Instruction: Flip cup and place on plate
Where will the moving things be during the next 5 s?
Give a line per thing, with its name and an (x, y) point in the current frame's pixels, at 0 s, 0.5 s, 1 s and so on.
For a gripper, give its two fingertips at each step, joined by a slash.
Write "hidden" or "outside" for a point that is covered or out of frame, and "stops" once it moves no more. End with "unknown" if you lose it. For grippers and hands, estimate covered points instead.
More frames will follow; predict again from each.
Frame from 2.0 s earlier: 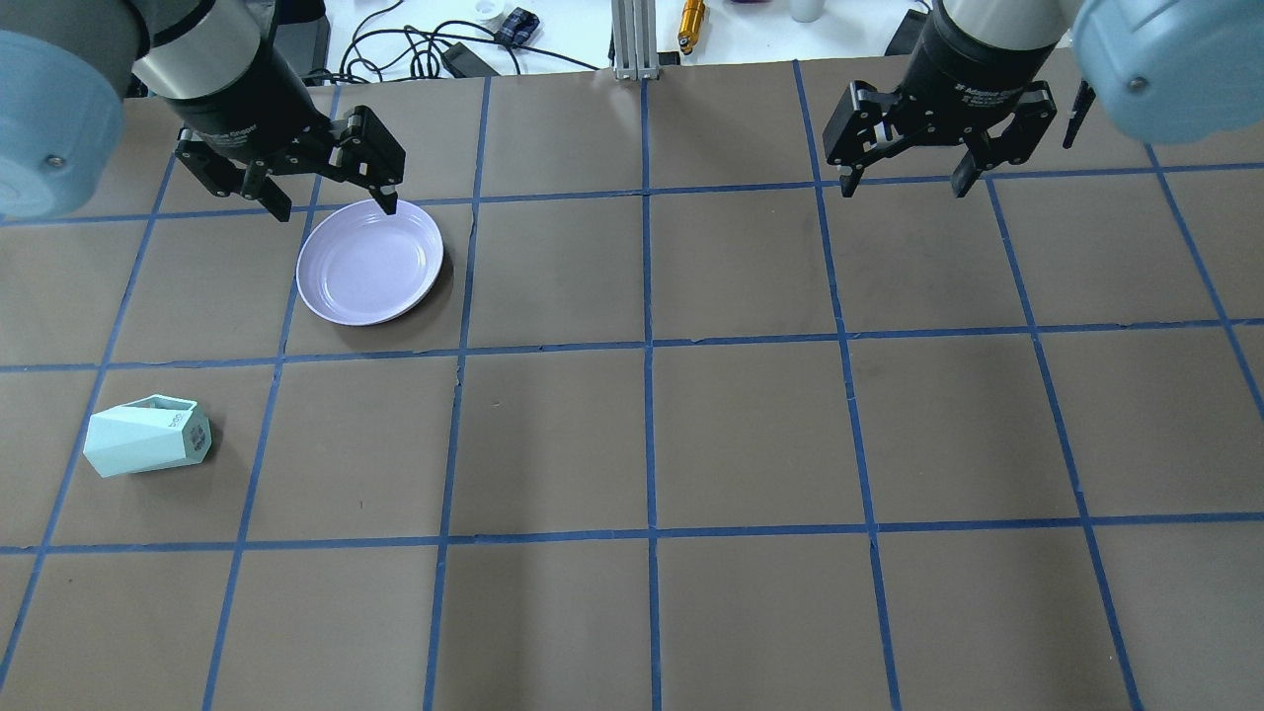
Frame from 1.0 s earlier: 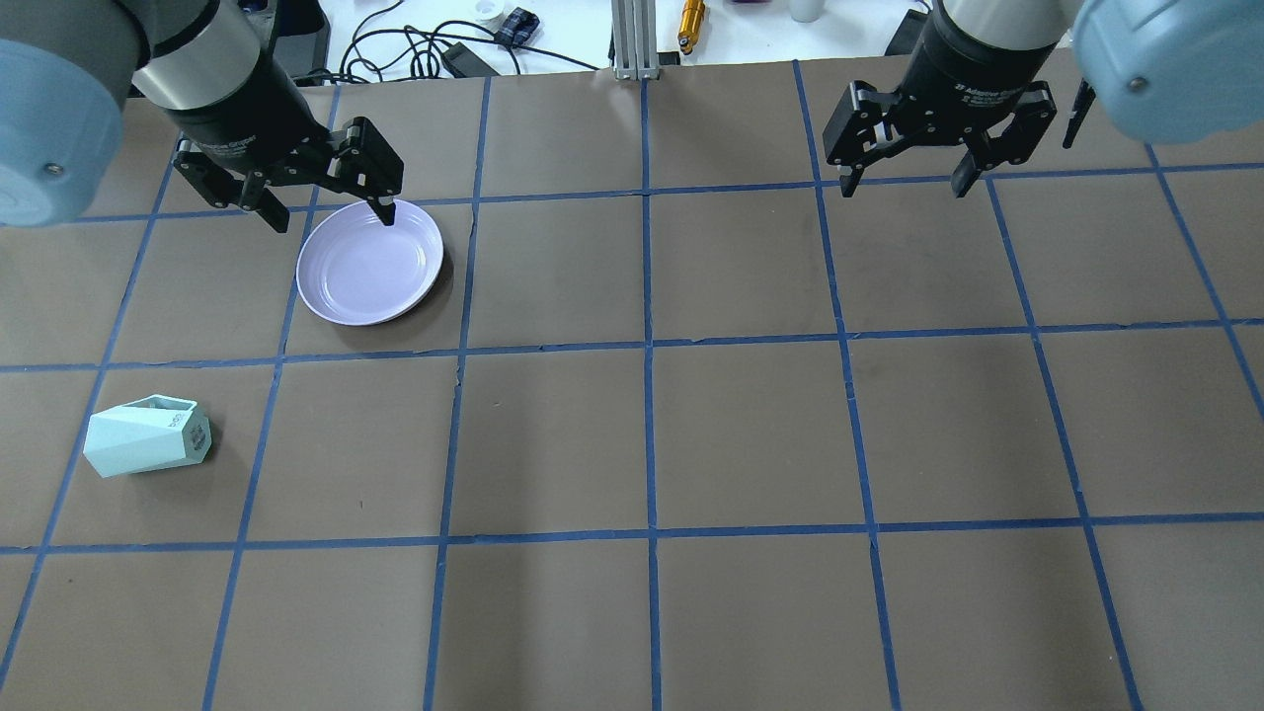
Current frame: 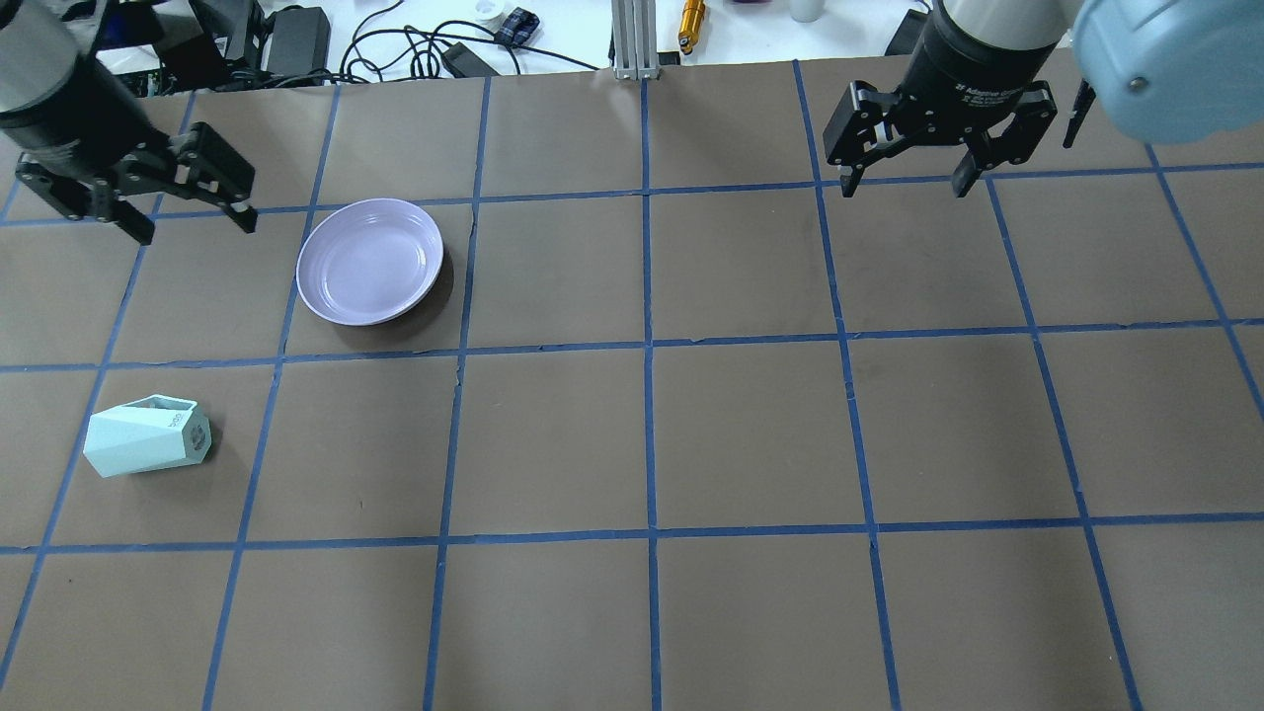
mint green faceted cup: (148, 436) (148, 436) (148, 436) (148, 436) (148, 436) (148, 436) (149, 436) (150, 435) (135, 414) (140, 366) (174, 323)
robot's left gripper: (157, 238)/(252, 227) outside/(80, 295) outside/(52, 354) (33, 406)/(69, 382) (61, 429)/(80, 401) (88, 448)/(96, 421) (113, 446)/(114, 420) (140, 433)/(139, 422) (132, 408)/(132, 406) (133, 355)/(134, 352) (191, 305)/(194, 303)

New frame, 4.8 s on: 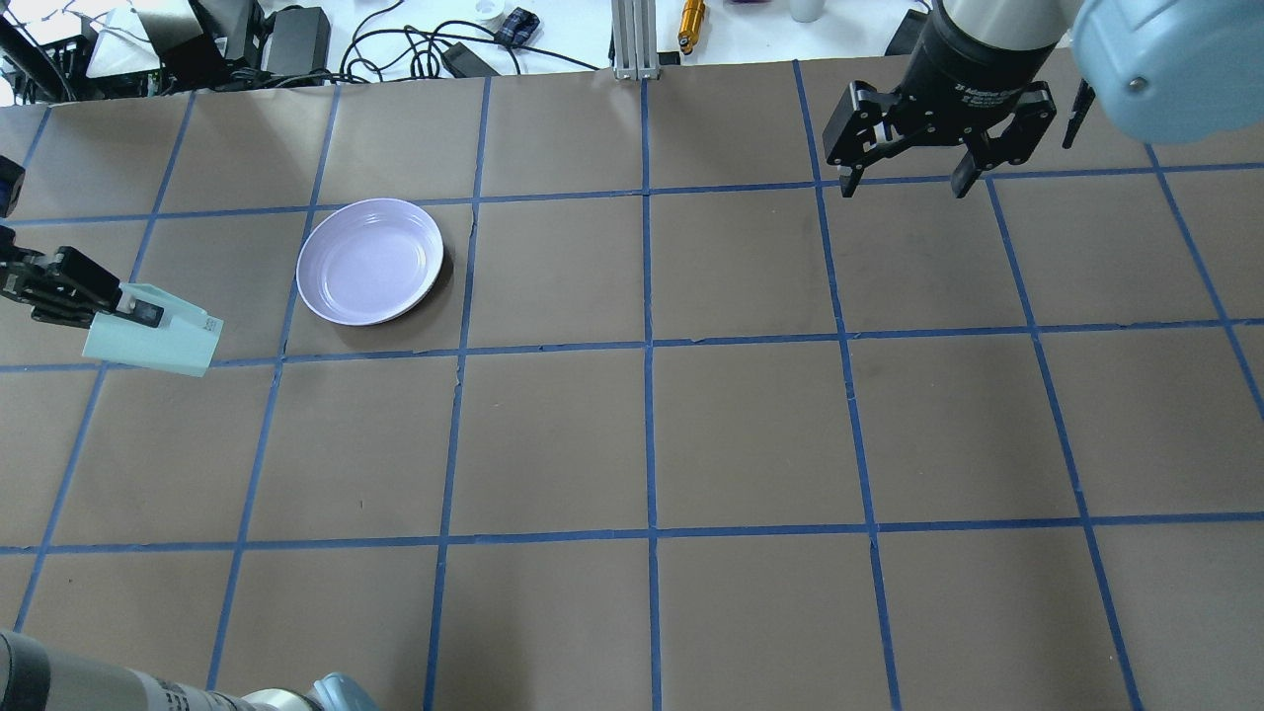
mint green faceted cup: (152, 332) (198, 313) (244, 295) (290, 276) (314, 263) (338, 248) (345, 259) stops
robot's left gripper: (159, 323)/(161, 321) (233, 284)/(238, 283) (285, 271)/(290, 272) (315, 270)/(320, 271) (336, 263)/(341, 265) (362, 247)/(366, 249) (366, 258)/(370, 260) (371, 271)/(375, 274) (337, 244)/(384, 264) (302, 231)/(368, 252) (284, 231)/(368, 243)

